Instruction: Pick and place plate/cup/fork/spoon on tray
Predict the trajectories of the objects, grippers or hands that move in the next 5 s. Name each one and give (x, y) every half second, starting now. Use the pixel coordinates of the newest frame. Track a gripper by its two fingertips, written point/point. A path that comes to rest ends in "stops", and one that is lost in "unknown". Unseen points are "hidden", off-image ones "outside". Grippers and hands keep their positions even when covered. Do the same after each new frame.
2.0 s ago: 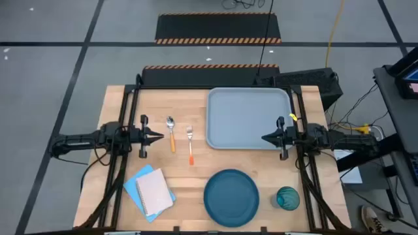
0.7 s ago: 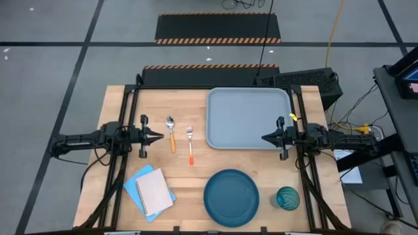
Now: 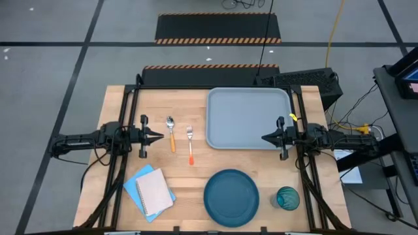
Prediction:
robot's right gripper: (261, 139)/(261, 139) (261, 139)/(261, 139) (261, 139)/(261, 139) (261, 139)/(261, 139) (261, 139)/(261, 139) (271, 139)/(271, 139) (273, 133)/(273, 133) (265, 148)/(265, 148) (273, 181)/(273, 181) (290, 206)/(290, 206) (293, 219)/(292, 213)

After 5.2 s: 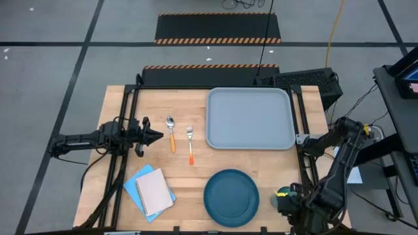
teal translucent cup: (285, 198) (285, 198) (286, 197) (286, 192) (283, 182) (263, 158) (241, 132) (224, 110) (220, 89) (220, 82) (220, 86)
robot's left gripper: (164, 135)/(163, 136) (164, 135)/(163, 136) (164, 135)/(163, 136) (162, 133)/(162, 134) (160, 129)/(159, 130) (155, 122)/(155, 124) (175, 122)/(175, 124) (184, 121)/(184, 122) (182, 122)/(182, 124) (182, 115)/(182, 117) (181, 114)/(182, 116)
robot's right gripper: (291, 219)/(291, 212) (292, 213)/(292, 206) (291, 209)/(291, 203) (288, 203)/(288, 203) (284, 192)/(284, 192) (264, 166)/(264, 166) (244, 140)/(244, 140) (228, 121)/(228, 121) (222, 94)/(222, 94) (224, 86)/(224, 86) (222, 93)/(222, 93)

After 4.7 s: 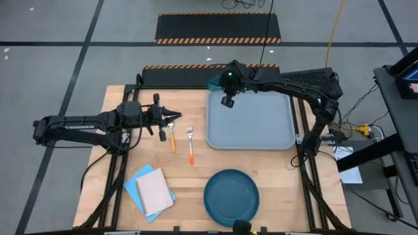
teal translucent cup: (221, 83) (220, 88) (221, 91) (221, 90) (221, 91) (222, 93) (223, 96) stops
robot's right gripper: (223, 89)/(223, 89) (222, 93)/(222, 93) (226, 98)/(226, 98) (226, 98)/(226, 97) (225, 97)/(225, 96) (226, 98)/(226, 98) (226, 97)/(226, 95) (222, 96)/(223, 92) (221, 97)/(224, 90) (217, 108)/(220, 99) (221, 126)/(222, 120)

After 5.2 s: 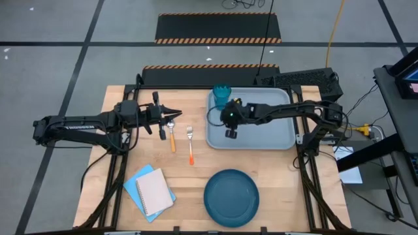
dark blue plate: (231, 198) (231, 198) (231, 198) (231, 198) (231, 198) (231, 198) (231, 198) (232, 195) (234, 181) (235, 166) (232, 150)
robot's left gripper: (182, 111)/(182, 113) (182, 110)/(182, 112) (182, 110)/(182, 112) (182, 110)/(182, 112) (183, 116)/(183, 117) (205, 148)/(204, 152) (207, 189)/(200, 197) (210, 198)/(203, 203) (212, 194)/(211, 194) (212, 179)/(212, 179) (210, 164)/(210, 165)
robot's right gripper: (223, 120)/(224, 117) (223, 109)/(223, 108) (223, 105)/(223, 105) (222, 102)/(222, 101) (233, 117)/(233, 116) (241, 138)/(241, 138) (240, 141)/(240, 140) (240, 146)/(240, 145) (240, 145)/(240, 144) (238, 151)/(238, 149) (234, 167)/(233, 161)

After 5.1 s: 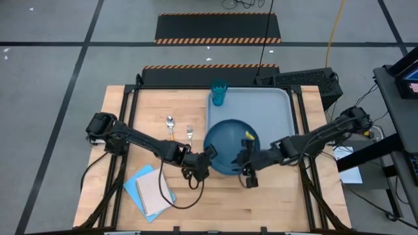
dark blue plate: (231, 147) (230, 141) (229, 138) (229, 137) (231, 134) (240, 128) (244, 121) (245, 119) stops
robot's left gripper: (211, 163)/(210, 164) (209, 157)/(209, 157) (209, 154)/(209, 155) (210, 155)/(210, 155) (213, 148)/(212, 150) (204, 141)/(203, 147) (192, 146)/(192, 153) (199, 152)/(199, 159) (202, 153)/(201, 160) (190, 151)/(191, 157) (181, 138)/(186, 143)
robot's right gripper: (233, 169)/(233, 163) (231, 173)/(230, 166) (232, 172)/(231, 162) (234, 163)/(233, 158) (236, 158)/(236, 158) (242, 149)/(242, 148) (243, 140)/(243, 140) (243, 139)/(243, 138) (242, 140)/(242, 139) (241, 137)/(241, 136) (242, 129)/(243, 127)

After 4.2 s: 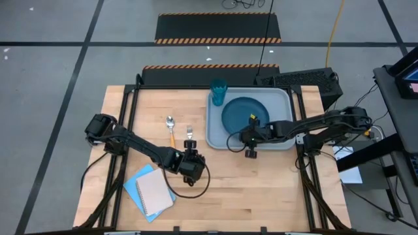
fork with orange handle: (190, 145) (190, 145) (190, 145) (190, 145) (190, 145) (190, 145) (192, 142) (192, 133) (204, 123) (217, 120) (223, 121)
robot's left gripper: (200, 155)/(199, 162) (185, 142)/(187, 148) (182, 137)/(187, 141) (186, 137)/(192, 139) (187, 137)/(193, 139) (188, 140)/(194, 141) (190, 140)/(193, 141) (192, 135)/(192, 135) (207, 116)/(207, 117) (220, 115)/(220, 115) (225, 117)/(225, 118)
robot's right gripper: (241, 139)/(241, 138) (242, 130)/(242, 129) (242, 129)/(243, 127) (242, 129)/(243, 128) (242, 131)/(243, 130) (242, 133)/(242, 131) (242, 133)/(242, 131) (241, 133)/(242, 131) (228, 133)/(229, 131) (221, 137)/(222, 129) (217, 137)/(219, 129)

